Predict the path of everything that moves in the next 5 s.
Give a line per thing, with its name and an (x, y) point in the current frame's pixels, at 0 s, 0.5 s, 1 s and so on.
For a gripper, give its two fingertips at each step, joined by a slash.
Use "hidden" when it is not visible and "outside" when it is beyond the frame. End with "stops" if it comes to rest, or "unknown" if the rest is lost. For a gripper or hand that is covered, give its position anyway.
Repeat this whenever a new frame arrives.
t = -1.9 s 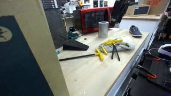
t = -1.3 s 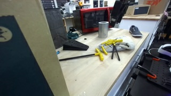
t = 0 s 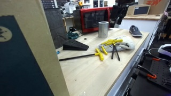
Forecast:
gripper: (118, 24)/(112, 27) (120, 25)/(112, 27) (121, 27)/(112, 29) (122, 31)/(112, 32) (121, 33)/(111, 33) (122, 34)/(112, 35) (121, 35)/(111, 36) (119, 34)/(109, 35) (114, 31)/(104, 31) (110, 33)/(100, 34) (108, 37)/(98, 39)

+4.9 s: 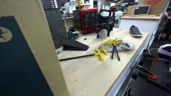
gripper: (108, 37)/(98, 38) (108, 40)/(99, 41) (107, 39)/(98, 40) (103, 37)/(94, 38) (106, 37)/(99, 40) (109, 37)/(106, 42) (111, 39)/(110, 46) (113, 40)/(112, 47) (114, 41)/(114, 48) (112, 43)/(114, 50) (109, 44)/(112, 50)

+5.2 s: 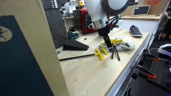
small yellow T-handle hex key: (106, 50) (106, 50) (106, 49) (104, 49) (101, 39) (98, 28) (99, 19) (102, 11) (108, 7) (110, 11) hidden
gripper: (108, 44)/(111, 51) (108, 46)/(109, 50) (108, 49)/(108, 49) (107, 49)/(107, 49) (100, 42)/(100, 43) (99, 29)/(99, 29) (100, 18)/(99, 19) (103, 12)/(103, 12) (112, 6)/(111, 7) (113, 12)/(113, 12) (108, 13)/(107, 14)

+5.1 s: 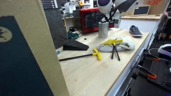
small yellow T-handle hex key: hidden hidden hidden hidden hidden (102, 16) (104, 15) (103, 15) (102, 15) (101, 17) (101, 19)
gripper: (106, 14)/(105, 14) (100, 16)/(100, 16) (99, 18)/(99, 18) (100, 19)/(100, 19) (102, 18)/(102, 18) (103, 16)/(103, 16) (105, 16)/(105, 16) (105, 16)/(105, 16) (103, 16)/(103, 16) (102, 18)/(101, 18) (103, 20)/(102, 21)

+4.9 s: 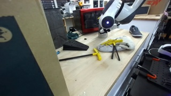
small yellow T-handle hex key: (101, 19) hidden hidden hidden hidden (102, 23) stops
gripper: (102, 20)/(102, 20) (105, 19)/(100, 22) (105, 19)/(96, 22) (103, 20)/(94, 22) (104, 27)/(95, 29) (106, 19)/(99, 21) (106, 11)/(102, 14) (107, 11)/(106, 13) (108, 12)/(106, 14) (108, 15)/(107, 17) (109, 17)/(109, 18)

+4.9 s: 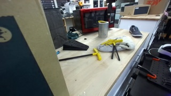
small yellow T-handle hex key: (102, 23) (102, 23) (102, 23) (102, 23) (102, 23) (103, 22) (105, 17) (106, 13) (106, 14) (102, 16) (93, 17)
gripper: (109, 17)/(109, 18) (107, 18)/(106, 19) (103, 20)/(103, 21) (102, 21)/(101, 23) (102, 22)/(102, 22) (103, 22)/(103, 22) (105, 15)/(105, 15) (107, 10)/(107, 10) (107, 12)/(106, 11) (103, 13)/(101, 13) (94, 14)/(92, 14)

